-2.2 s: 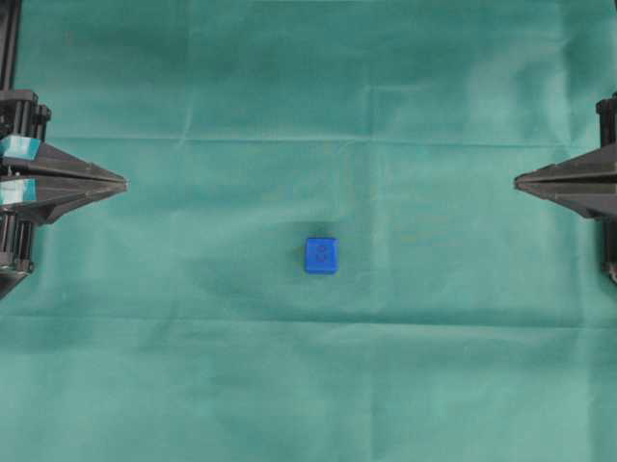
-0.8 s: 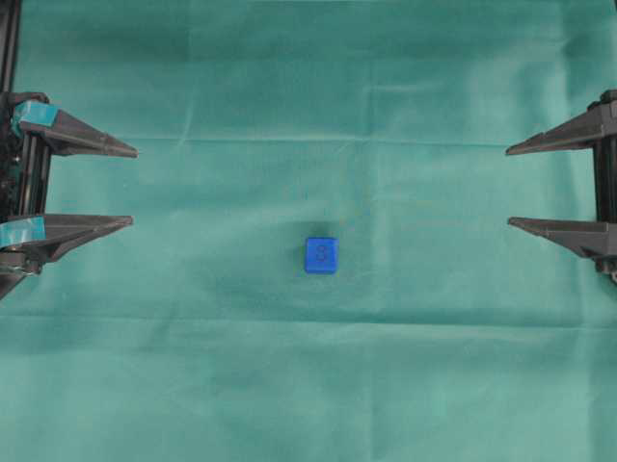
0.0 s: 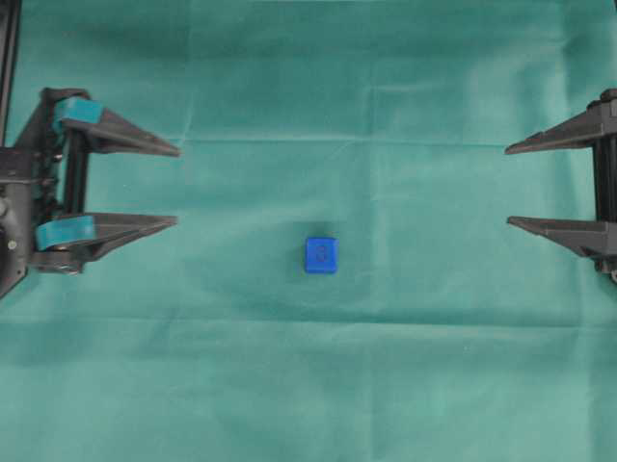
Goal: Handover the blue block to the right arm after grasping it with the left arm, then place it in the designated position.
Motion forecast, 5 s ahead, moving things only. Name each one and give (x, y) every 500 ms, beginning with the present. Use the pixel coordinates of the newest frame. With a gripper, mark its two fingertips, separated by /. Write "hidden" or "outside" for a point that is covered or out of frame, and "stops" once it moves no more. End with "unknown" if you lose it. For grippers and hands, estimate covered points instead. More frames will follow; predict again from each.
robot's left gripper: (184, 139)/(176, 231) (277, 142)/(274, 234) (342, 142)/(342, 235) (349, 163)/(350, 249) (348, 187)/(349, 268) (348, 190)/(350, 271) (348, 190)/(350, 271) (348, 190)/(349, 271) (347, 199)/(349, 277) (347, 221)/(348, 292) (348, 231)/(349, 297)
robot's right gripper: (522, 232)/(511, 144) (518, 233)/(508, 145) (514, 235)/(504, 147) (513, 235)/(503, 147) (508, 236)/(498, 150) (508, 236)/(498, 150) (508, 236)/(498, 150) (507, 236)/(498, 150) (507, 237)/(497, 151) stops

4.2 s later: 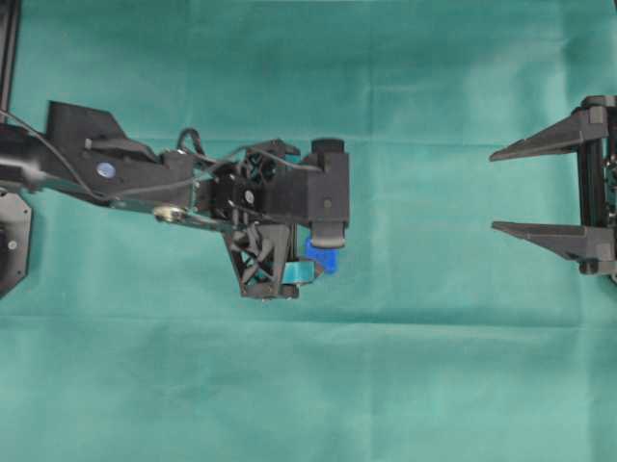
blue block: (321, 255) (321, 255) (321, 255) (321, 255) (320, 257) (321, 257) (323, 251) (322, 237) (318, 213) stops
robot's left gripper: (346, 208)/(347, 282) (348, 226)/(349, 295) (348, 234)/(350, 299) (348, 237)/(349, 297) (345, 252)/(346, 282) (346, 252)/(346, 281) (349, 242)/(349, 274) (348, 221)/(348, 258) (345, 192)/(345, 236) stops

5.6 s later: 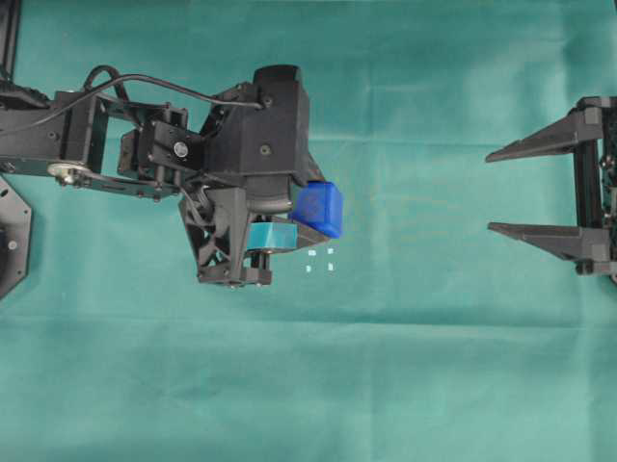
blue block: (317, 209) (314, 205) (286, 196) (273, 193) stops
robot's left gripper: (345, 190)/(344, 234) (342, 185)/(341, 230) (298, 168)/(296, 215) stops
robot's right gripper: (501, 238)/(491, 153) (501, 239)/(491, 153) (501, 239)/(492, 152) (501, 238)/(492, 151) (501, 237)/(492, 147) (500, 231)/(493, 136) (501, 225)/(498, 128) (498, 224)/(507, 157) (497, 220)/(509, 163) (496, 221)/(507, 165) (467, 222)/(471, 167)

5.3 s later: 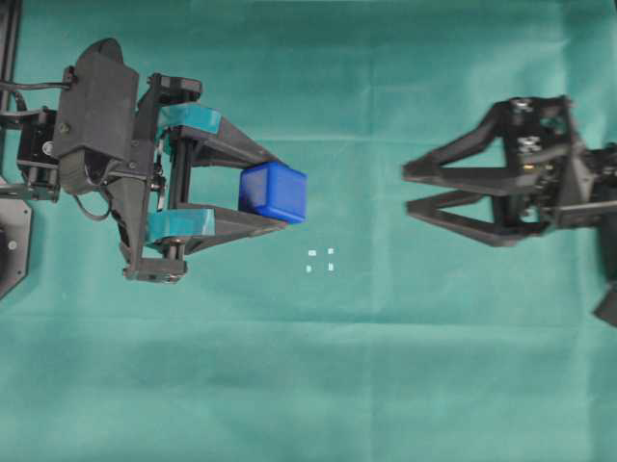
blue block: (273, 193) (272, 193) (272, 193) (271, 190) (271, 187) (272, 191) (271, 188) (290, 186) (314, 185) (325, 186) (329, 186)
robot's left gripper: (296, 170)/(293, 216) (296, 170)/(293, 216) (295, 169)/(292, 215) (295, 168)/(293, 215) (294, 168)/(292, 214) (295, 175)/(293, 221) (297, 156)/(290, 255) (287, 155)/(279, 255) (253, 149)/(243, 249) stops
robot's right gripper: (417, 225)/(410, 171) (321, 233)/(298, 181) (273, 243)/(241, 193) (271, 229)/(244, 185) (267, 223)/(249, 194) (267, 225)/(249, 196) (267, 223)/(249, 194) (279, 224)/(261, 195) (317, 222)/(303, 192) (316, 232)/(305, 177) (317, 223)/(314, 168)

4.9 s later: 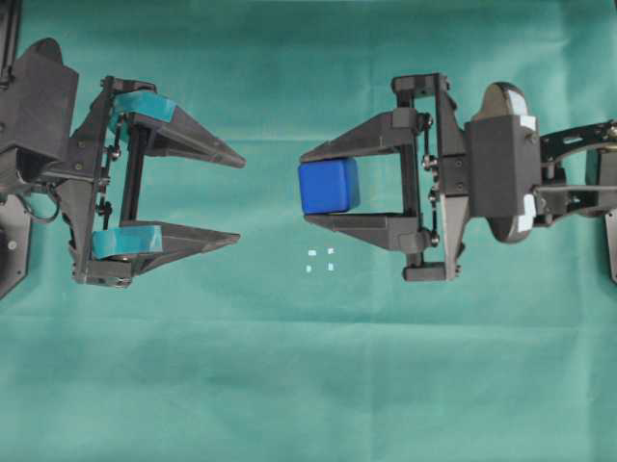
blue block: (329, 186) (332, 186) (335, 186) (335, 186) (335, 186) (336, 185) (341, 185) (343, 190) (346, 194) (321, 235) (312, 253)
robot's right gripper: (316, 224)/(313, 169) (320, 219)/(319, 165) (321, 223)/(320, 169) (321, 222)/(320, 169) (321, 222)/(320, 169) (322, 222)/(321, 168) (325, 218)/(327, 167) (331, 218)/(336, 169) (328, 227)/(332, 180) (306, 266)/(308, 224) (299, 283)/(300, 245)

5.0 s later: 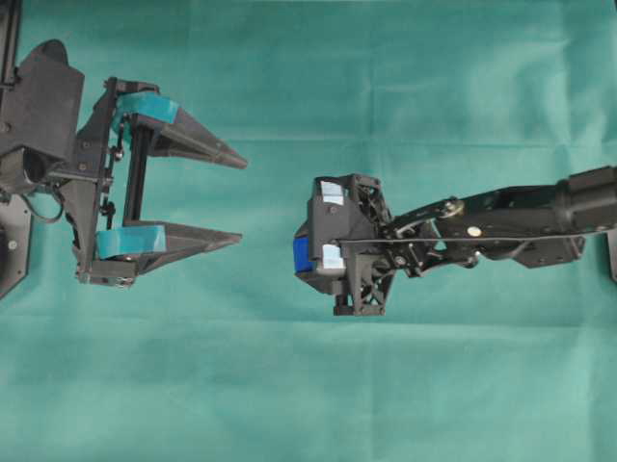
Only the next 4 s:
robot's right gripper: (299, 283)/(300, 246) (291, 286)/(293, 250) (289, 288)/(291, 252) (289, 288)/(290, 252) (287, 300)/(291, 239) (287, 296)/(292, 235) (296, 252)/(306, 181) (327, 208)/(341, 127) (359, 183)/(375, 94)

